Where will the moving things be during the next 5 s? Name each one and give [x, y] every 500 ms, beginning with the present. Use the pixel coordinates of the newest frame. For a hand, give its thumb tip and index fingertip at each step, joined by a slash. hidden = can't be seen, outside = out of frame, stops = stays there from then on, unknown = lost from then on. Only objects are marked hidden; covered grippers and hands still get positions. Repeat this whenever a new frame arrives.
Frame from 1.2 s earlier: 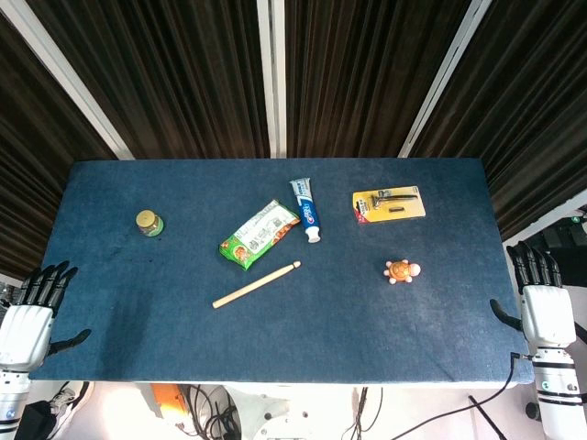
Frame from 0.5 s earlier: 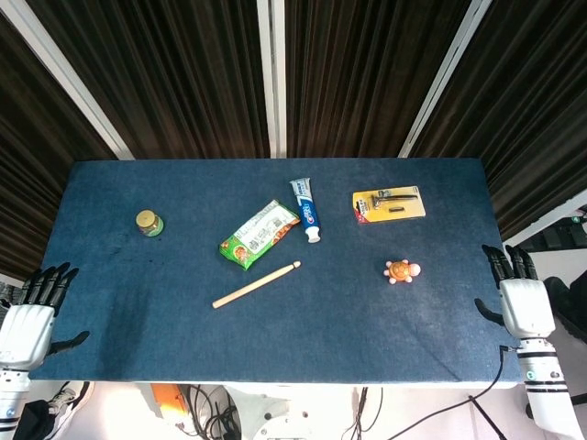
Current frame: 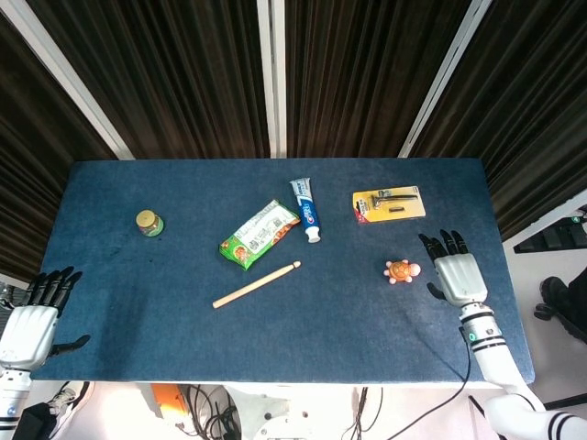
right robot hand: [428, 283]/[420, 235] [410, 279]/[399, 245] [402, 278]/[393, 256] [400, 279]/[393, 258] [402, 284]/[392, 252] [401, 286]/[390, 249] [397, 281]/[392, 260] [397, 286]/[385, 246] [397, 286]/[388, 256] [397, 283]/[392, 261] [402, 286]/[393, 244]

